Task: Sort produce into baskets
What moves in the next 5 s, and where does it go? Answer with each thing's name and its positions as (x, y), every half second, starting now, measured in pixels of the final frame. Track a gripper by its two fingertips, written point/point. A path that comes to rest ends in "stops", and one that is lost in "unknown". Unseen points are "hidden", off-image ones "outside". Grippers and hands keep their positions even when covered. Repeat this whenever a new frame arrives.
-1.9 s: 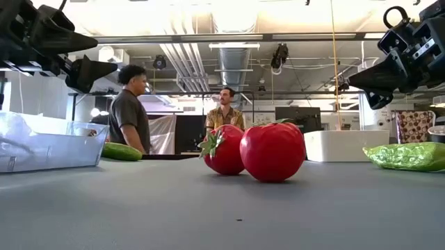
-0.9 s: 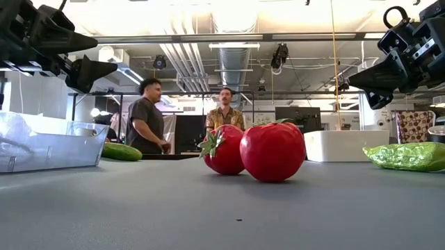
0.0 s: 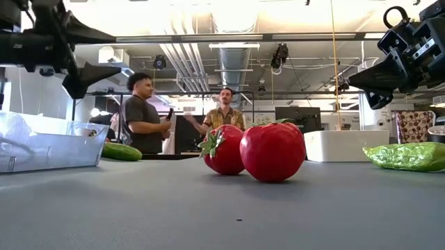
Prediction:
robot's left gripper: (121, 69)/(117, 42) (121, 62)/(120, 36) (112, 61)/(127, 49) (108, 88)/(131, 82) (90, 110)/(119, 108) (88, 121)/(113, 123) (85, 132)/(109, 137) (87, 137)/(109, 143) (85, 140)/(105, 145) (88, 141)/(103, 146) (90, 139)/(106, 144)

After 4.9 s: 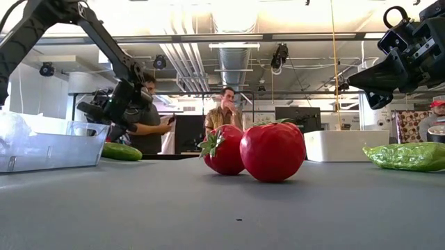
red tomato: hidden hidden (101, 96) (95, 70) (60, 112) (74, 144) (73, 144) (72, 144) stops
robot's left gripper: (89, 140)/(105, 145) (92, 124)/(109, 129) (95, 92)/(115, 97) (86, 64)/(109, 64) (57, 112)/(82, 114) (68, 139)/(94, 143) (69, 137)/(99, 141) (70, 129)/(101, 132) (127, 89)/(146, 82) (175, 77)/(183, 60) (208, 120)/(233, 119)

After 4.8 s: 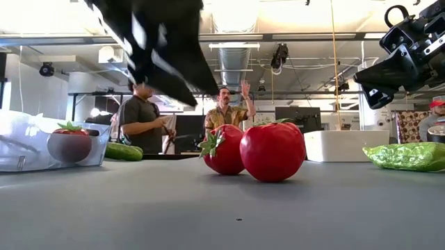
red tomato: (226, 150) (226, 150) (221, 149) (226, 150) (195, 136) (78, 91) (37, 113) (40, 128) (38, 142) stops
red tomato: (273, 151) (277, 150) (280, 150) (283, 151) stops
robot's left gripper: (199, 106)/(218, 97) (219, 128)/(245, 138) (212, 141)/(237, 154) (214, 153)/(239, 162) (201, 146)/(218, 154) (52, 81)/(56, 86) (25, 115)/(29, 121) (32, 127)/(35, 133) (31, 127)/(33, 133) (65, 95)/(69, 88) (183, 12)/outside

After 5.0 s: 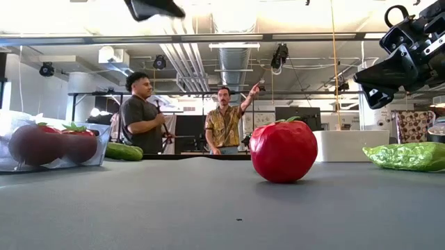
red tomato: (284, 151) (284, 151) (285, 151) (286, 151) (286, 151) (284, 150) (281, 150) (264, 136) (172, 79) (83, 88) (75, 100)
robot's left gripper: (183, 12)/outside (192, 56)/(172, 2) (252, 99)/(265, 81) (278, 117)/(300, 114) (275, 116)/(294, 118) (283, 137)/(305, 141) (280, 149)/(301, 156) (272, 153)/(289, 159) (162, 82)/(169, 88) (66, 99)/(85, 107) (58, 119)/(78, 128)

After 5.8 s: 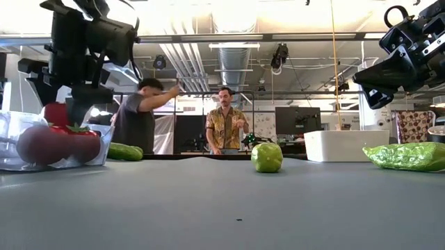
red tomato: (80, 146) (80, 146) (79, 146) (79, 146) (77, 146) (68, 145) stops
red tomato: (44, 145) (44, 145) (44, 145) (42, 145) (40, 145) (29, 146) stops
red tomato: (62, 119) (65, 119) (65, 124) (64, 130) (63, 131) (55, 139) stops
robot's left gripper: (51, 116)/(73, 127) (53, 117)/(76, 128) (59, 118)/(83, 130) (60, 109)/(84, 121) (70, 106)/(79, 111) (66, 127)/(67, 128) (84, 110)/(85, 110) (184, 37)/(185, 37) (258, 1)/(258, 1) (309, 4)/(309, 3) (267, 54)/(267, 54)
robot's right gripper: (356, 84)/(356, 84) (356, 84)/(356, 84) (356, 84)/(356, 84) (356, 84)/(356, 84) (356, 84)/(356, 84) (356, 84)/(356, 84) (356, 84)/(356, 84) (356, 84)/(356, 84) (356, 84)/(356, 84) (356, 84)/(356, 84) (348, 41)/(348, 41)

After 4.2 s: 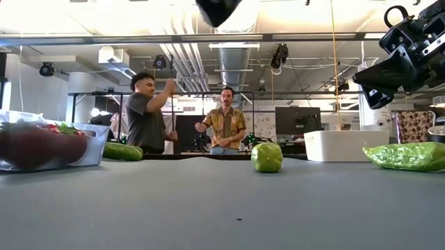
red tomato: hidden hidden hidden hidden hidden hidden hidden hidden (357, 58) (261, 114) (255, 150)
robot's left gripper: outside (302, 18)/(302, 18) (257, 54)/(257, 53) (203, 69)/(203, 69) (177, 70)/(177, 70) (146, 87)/(145, 86) (97, 90)/(97, 89) outside outside outside outside
robot's right gripper: (356, 84)/(356, 84) (355, 77)/(355, 77) (345, 35)/(345, 35) (383, 27)/(383, 27) outside outside outside outside outside/(414, 98) (252, 132)/(253, 133) (254, 171)/(254, 161)

